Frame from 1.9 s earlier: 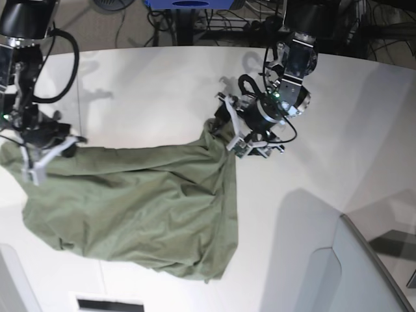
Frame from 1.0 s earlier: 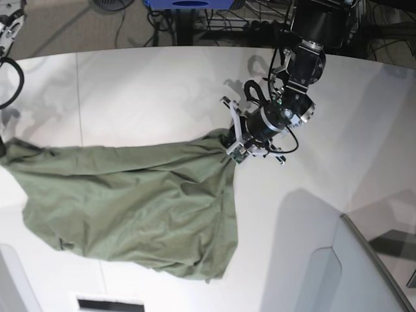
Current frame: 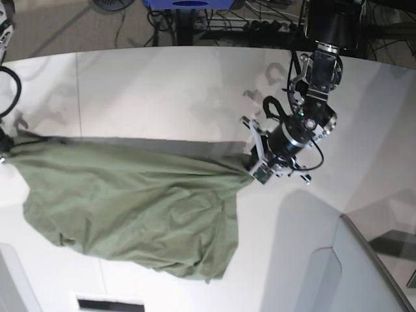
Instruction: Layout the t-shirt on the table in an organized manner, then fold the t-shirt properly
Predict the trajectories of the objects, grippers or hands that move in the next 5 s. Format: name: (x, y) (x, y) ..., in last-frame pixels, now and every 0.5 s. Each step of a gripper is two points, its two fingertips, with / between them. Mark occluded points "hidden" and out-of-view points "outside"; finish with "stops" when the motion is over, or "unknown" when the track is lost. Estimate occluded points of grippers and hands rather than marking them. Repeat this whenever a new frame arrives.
green t-shirt: (135, 205) (142, 204) (148, 203) (155, 202) (155, 202) (155, 202) (155, 202) (154, 203) (157, 203) (154, 216) (144, 237)
robot's left gripper: (252, 174)/(250, 173) (273, 166)/(271, 164) (273, 182)/(271, 181) (275, 177)/(274, 176) (275, 176)/(273, 175) (275, 176)/(273, 175) (275, 178)/(273, 176) (275, 178)/(273, 176) (292, 194)/(291, 193) (277, 224)/(275, 223) outside
robot's right gripper: (10, 152)/(10, 151) (10, 156)/(9, 156) (31, 203)/(30, 203) (19, 199)/(2, 187) (41, 154)/(27, 141) (52, 156)/(38, 143) (51, 157)/(42, 148) (51, 153)/(51, 153) (20, 156)/(19, 155) (34, 221)/(33, 221) outside

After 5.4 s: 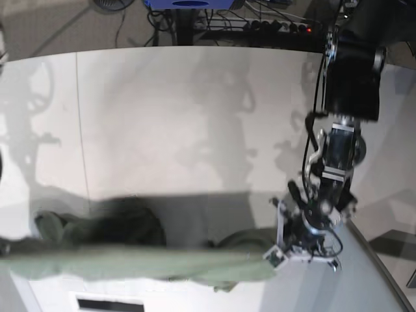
green t-shirt: (136, 255) (151, 216) (157, 185) (155, 166) (153, 163) (156, 161) (157, 161) (158, 159) (164, 146) stops
robot's left gripper: (287, 258)/(286, 257) (286, 187)/(285, 185) (288, 152)/(287, 151) (288, 146)/(287, 144) (291, 164)/(281, 150) (332, 178)/(313, 161) (260, 151)/(259, 151) (262, 117)/(262, 117) (269, 134)/(269, 134) (301, 153)/(301, 153) (305, 145)/(305, 144)
robot's right gripper: (1, 264)/(1, 264) (27, 178)/(26, 178) (34, 132)/(33, 131) (44, 84)/(43, 83) (34, 83)/(20, 74) (19, 116)/(5, 105) (53, 131)/(52, 130) (56, 94)/(56, 93) (27, 113)/(27, 113) (18, 143)/(9, 130) (41, 146)/(31, 134)

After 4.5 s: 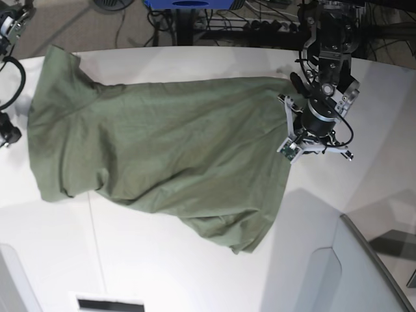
green t-shirt: (164, 146) (164, 146) (164, 146) (164, 146) (161, 142) (159, 139) (161, 138) (162, 138) (161, 137) (161, 152) (178, 201)
robot's left gripper: (301, 153)/(301, 153) (305, 145)/(305, 144) (306, 144)/(305, 143) (304, 135)/(304, 135) (301, 135)/(301, 135) (267, 131)/(267, 131) (328, 138)/(326, 138) (319, 100)/(291, 94) (303, 106)/(278, 104) (316, 145)/(315, 145) (379, 245)/(378, 245)
robot's right gripper: (18, 143)/(9, 130) (41, 146)/(31, 134) (32, 135)/(22, 124) (39, 142)/(29, 130) (43, 121)/(42, 121) (34, 94)/(33, 93) (33, 96)/(33, 96) (33, 99)/(33, 99) (33, 100)/(32, 99) (10, 133)/(9, 133) outside

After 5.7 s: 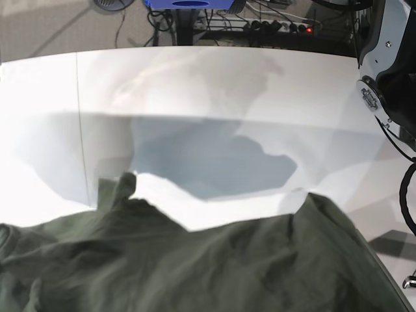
green t-shirt: (202, 270) (290, 226) (316, 214) (318, 213) (316, 207) (318, 205) (320, 203) (325, 201) (326, 193) (326, 193) (319, 190)
robot's left gripper: outside outside outside outside (386, 276)/(385, 275) (385, 245)/(385, 244) outside outside outside (356, 180)/(356, 180) (308, 180)/(308, 180)
robot's right gripper: outside outside outside (7, 196)/(6, 196) (204, 178)/(203, 178) (275, 151)/(275, 152) (262, 134)/(262, 134) (248, 125)/(248, 125) (247, 121)/(247, 121) (247, 122)/(246, 122) (218, 137)/(218, 137)

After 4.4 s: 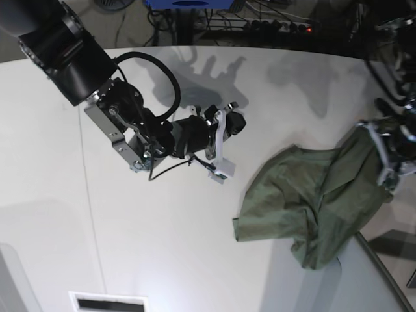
green t-shirt: (326, 193) (326, 193) (292, 179) (257, 165) (229, 153) (229, 153) (229, 153) (208, 152) (168, 165) (147, 174) (147, 174)
robot's left gripper: (381, 174)/(381, 174) (314, 174)/(314, 174) (289, 171)/(289, 171) (236, 160)/(236, 160) (166, 211)/(166, 211) (359, 175)/(359, 175) (385, 140)/(385, 140) (382, 136)/(381, 136) stops
robot's right gripper: (246, 122)/(246, 122) (222, 136)/(221, 136) (207, 131)/(206, 132) (190, 133)/(190, 133) (118, 150)/(117, 150) (152, 149)/(132, 144) (170, 139)/(150, 133) (133, 148)/(131, 147) (109, 224)/(103, 221) (131, 166)/(104, 164) (160, 126)/(130, 129)

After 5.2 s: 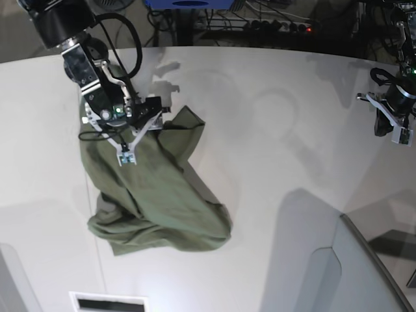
green t-shirt: (147, 174) (152, 170) (164, 173) (177, 175) (185, 171) stops
robot's left gripper: (380, 135)/(380, 135) (380, 135)/(380, 135) (361, 143)/(361, 143) (365, 157)/(365, 157) (358, 150)/(358, 150) (360, 143)/(360, 143) (360, 141)/(360, 140) (326, 120)/(325, 119) (302, 105)/(278, 94) (286, 109)/(263, 101) (307, 139)/(306, 139)
robot's right gripper: (152, 123)/(124, 126) (153, 120)/(151, 120) (259, 118)/(257, 119) (302, 119)/(277, 134) (165, 138)/(134, 128) (134, 146)/(106, 135) (138, 147)/(132, 145) (136, 136)/(134, 136) (133, 142)/(131, 141) (130, 142)/(129, 141) (127, 153)/(125, 153)

